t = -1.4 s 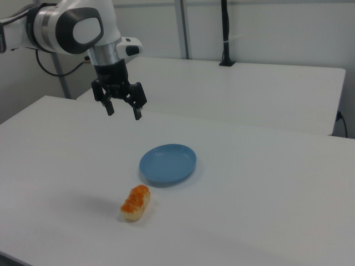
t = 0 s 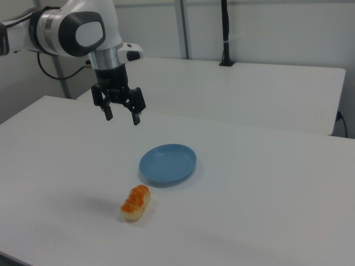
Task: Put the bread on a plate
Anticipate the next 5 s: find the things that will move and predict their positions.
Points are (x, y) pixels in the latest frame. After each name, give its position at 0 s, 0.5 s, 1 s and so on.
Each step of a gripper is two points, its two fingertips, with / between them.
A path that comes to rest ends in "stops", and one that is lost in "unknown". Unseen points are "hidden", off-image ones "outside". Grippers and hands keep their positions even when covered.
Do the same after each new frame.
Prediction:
bread roll: (135, 203) (135, 203) (135, 203) (135, 203) (137, 200) (147, 186) (157, 172) (166, 159) stops
gripper: (137, 124)/(112, 120) (137, 139)/(112, 135) (138, 177)/(113, 174) (146, 198)/(121, 196) (145, 203)/(134, 202) (152, 165)/(144, 165) (164, 148)/(156, 148) (176, 159)/(160, 158) (174, 148)/(152, 146) (148, 123)/(124, 119) (143, 126)/(119, 122)

